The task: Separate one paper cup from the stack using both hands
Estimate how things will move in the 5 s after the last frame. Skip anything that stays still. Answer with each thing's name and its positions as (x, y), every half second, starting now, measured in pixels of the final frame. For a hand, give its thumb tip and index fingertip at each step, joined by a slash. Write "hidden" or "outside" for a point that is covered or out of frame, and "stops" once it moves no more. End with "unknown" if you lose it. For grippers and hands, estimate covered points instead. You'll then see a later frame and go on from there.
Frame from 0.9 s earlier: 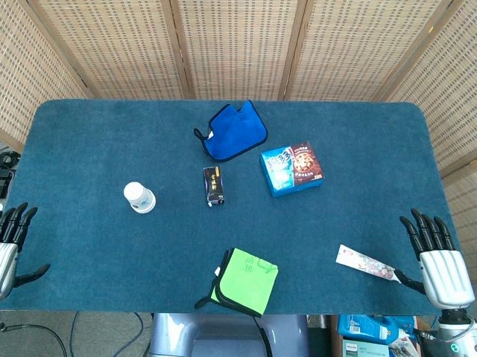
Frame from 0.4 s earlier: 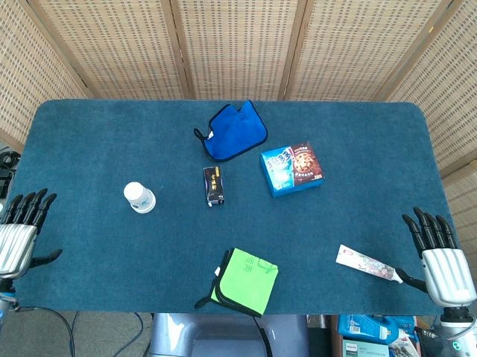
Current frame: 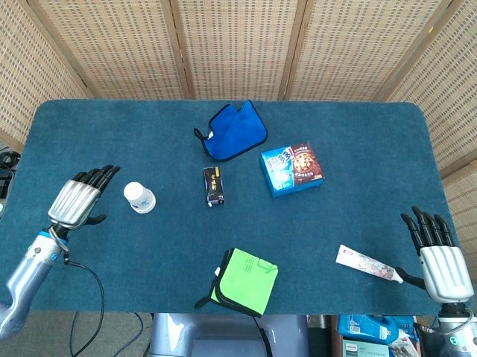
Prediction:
stack of white paper cups: (139, 198) (139, 198) (140, 197) (144, 194) (153, 187) (186, 187) (233, 189) (259, 190) stops
single white paper cup: (141, 199) (141, 199) (141, 199) (146, 196) (157, 188) (192, 190) (238, 191) (265, 193) stops
left robot hand: (105, 216)/(119, 167) (126, 213)/(142, 174) (136, 209)/(147, 180) (141, 206)/(148, 179) (154, 199)/(153, 172) (187, 200)/(186, 172) (232, 201)/(233, 172) (259, 202)/(259, 173) (264, 202)/(263, 174) stops
right robot hand: (396, 268)/(402, 215) (397, 267)/(404, 213) (397, 266)/(403, 213) (397, 267)/(403, 214) (388, 261)/(388, 210) (369, 238)/(355, 197) (342, 215)/(325, 187) (309, 210)/(294, 188) (290, 208)/(273, 191) (285, 204)/(271, 189) (283, 202)/(269, 189)

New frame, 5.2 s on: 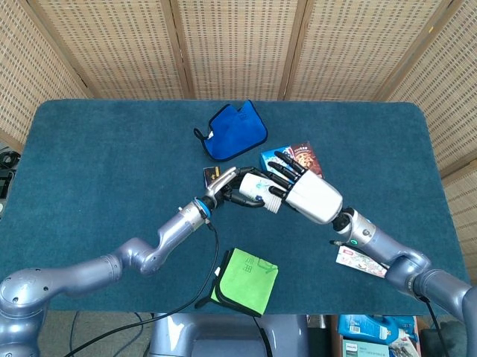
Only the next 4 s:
stack of white paper cups: (262, 191) (261, 190) (260, 189) (249, 182) (211, 163) (164, 167) (142, 186) (152, 197) (151, 196)
single white paper cup: (266, 193) (265, 193) (267, 193) (277, 193) (309, 195) (329, 206) (339, 215) (343, 225) (353, 217)
left robot hand: (264, 203)/(265, 175) (264, 202)/(263, 174) (263, 201)/(262, 173) (252, 194)/(251, 167) (213, 175)/(209, 147) (164, 179)/(165, 152) (137, 195)/(141, 164) (130, 199)/(133, 148) (96, 214)/(89, 161)
right robot hand: (282, 202)/(269, 189) (282, 202)/(269, 191) (282, 202)/(270, 191) (295, 204)/(281, 192) (326, 206)/(314, 194) (331, 214)/(322, 206) (326, 219)/(315, 209) (337, 215)/(312, 183) (380, 241)/(374, 194)

